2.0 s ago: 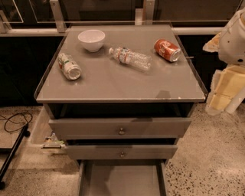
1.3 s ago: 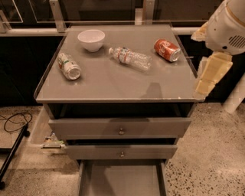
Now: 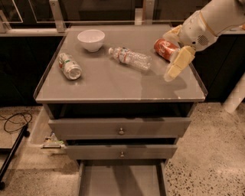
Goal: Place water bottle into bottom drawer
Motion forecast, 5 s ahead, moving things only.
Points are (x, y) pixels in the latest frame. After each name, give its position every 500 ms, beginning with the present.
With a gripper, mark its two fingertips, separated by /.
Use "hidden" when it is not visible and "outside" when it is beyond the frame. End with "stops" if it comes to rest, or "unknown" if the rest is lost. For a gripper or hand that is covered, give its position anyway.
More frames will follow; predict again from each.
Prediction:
robot gripper with yellow fingers: (167, 80)/(163, 36) (162, 78)/(161, 42) (157, 78)/(158, 41) (148, 77)/(155, 42) (140, 74)/(154, 42) (137, 70)/(150, 38) (132, 67)/(144, 38) (132, 67)/(145, 43) (133, 69)/(147, 47) (134, 67)/(144, 51) (135, 65)/(142, 54)

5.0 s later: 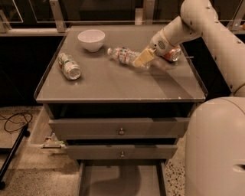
clear plastic water bottle: (130, 58) (130, 58) (129, 58) (134, 56) (145, 54) (156, 67) (163, 87) (165, 102) (167, 117) (166, 134) (156, 155)
robot gripper with yellow fingers: (135, 65)/(142, 54) (135, 64)/(142, 54) (134, 64)/(142, 54) (140, 64)/(147, 52) (151, 64)/(158, 50) (163, 79)/(171, 62) (170, 100)/(177, 81) (172, 117)/(179, 96) (175, 133)/(181, 112) (173, 150)/(179, 129) (162, 170)/(168, 149)

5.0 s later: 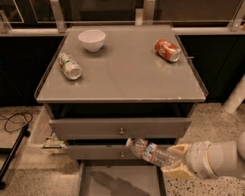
clear plastic water bottle: (156, 155) (154, 160) (153, 165) (150, 167) (145, 163) (143, 160) (142, 160) (143, 163) (139, 168) (136, 178) (134, 182)
robot gripper with yellow fingers: (162, 170)/(168, 149) (160, 175)/(166, 155) (159, 179)/(164, 161) (156, 180)/(161, 164) (151, 175)/(156, 161) (148, 171)/(152, 157) (147, 171)/(150, 157) (147, 174)/(150, 160) (144, 178)/(147, 163) (140, 188)/(144, 174) (138, 192)/(143, 178)

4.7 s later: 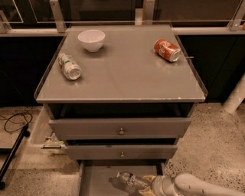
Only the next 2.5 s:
clear plastic water bottle: (135, 181) (134, 182) (132, 183) stops

